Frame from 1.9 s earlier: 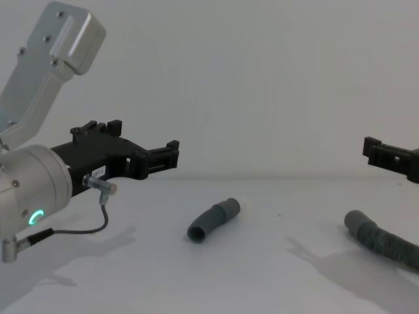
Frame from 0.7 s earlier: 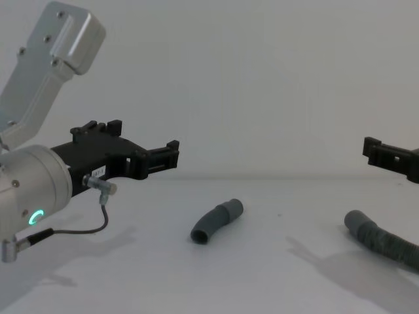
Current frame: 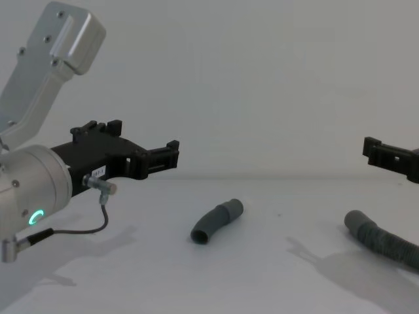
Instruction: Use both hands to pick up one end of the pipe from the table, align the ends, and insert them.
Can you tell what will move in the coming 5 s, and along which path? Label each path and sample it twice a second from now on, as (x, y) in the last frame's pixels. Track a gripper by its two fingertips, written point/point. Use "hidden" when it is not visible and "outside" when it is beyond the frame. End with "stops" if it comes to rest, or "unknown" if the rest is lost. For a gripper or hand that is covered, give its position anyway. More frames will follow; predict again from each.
robot's left gripper: (120, 125)/(175, 148) (120, 125)/(175, 148) (123, 126)/(177, 147) (150, 133)/(198, 152) (165, 152)/(211, 168) (175, 167)/(221, 182) (183, 174)/(228, 191) (184, 182)/(227, 198) (189, 187)/(230, 204) (193, 195)/(233, 213) (197, 201)/(236, 220)
robot's right gripper: (367, 142)/outside (367, 142)/outside (367, 144)/outside (379, 158)/outside (388, 166)/outside (383, 182)/outside (370, 197)/outside (356, 211)/(408, 194) (347, 221)/(398, 204) (346, 225)/(397, 208) (350, 231)/(401, 216)

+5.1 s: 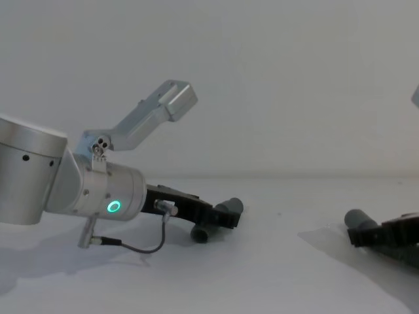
short gray hose with white connector: (219, 218) (219, 218) (219, 218) (218, 216) (217, 214) (217, 209) (219, 188) (222, 169) (223, 154) (226, 131) (229, 107)
long gray corrugated hose: (388, 244) (388, 244) (386, 244) (386, 241) (386, 236) (386, 228) (388, 190) (394, 149) (397, 114) (399, 110) (401, 113)
robot's left gripper: (197, 202)/(236, 221) (198, 203)/(237, 222) (203, 206)/(233, 220) (211, 210)/(223, 216) (211, 210)/(223, 216) (214, 201)/(225, 208) (218, 179)/(227, 189) (221, 157)/(227, 171) (228, 141)/(229, 159) (233, 124)/(230, 144) (239, 94)/(234, 114)
robot's right gripper: (351, 234)/(402, 218) (351, 242)/(402, 226) (356, 242)/(395, 230) (369, 239)/(384, 234) (369, 239)/(384, 234) (370, 227)/(384, 222) (380, 195)/(394, 188) (394, 159)/(407, 150) (407, 132)/outside outside outside

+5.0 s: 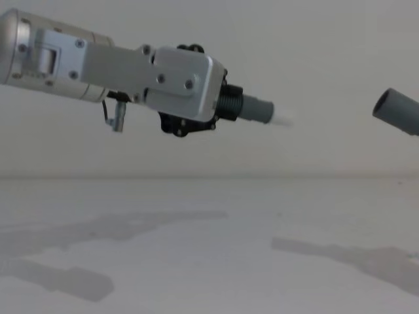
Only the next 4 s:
short gray hose with white connector: (229, 107) (237, 93) (246, 78) (248, 74) stops
long gray corrugated hose: (401, 113) (398, 105) (395, 98) (386, 104) (379, 109) (379, 107) (380, 105) (376, 99) (372, 95)
robot's left gripper: (239, 94)/(234, 114) (252, 71)/(246, 93) (256, 64)/(250, 87) stops
robot's right gripper: outside outside outside (397, 123)/(401, 100) (377, 120)/(380, 99) (377, 118)/(380, 97) (383, 116)/(385, 95) (375, 109)/(377, 88) (369, 106)/(371, 85)

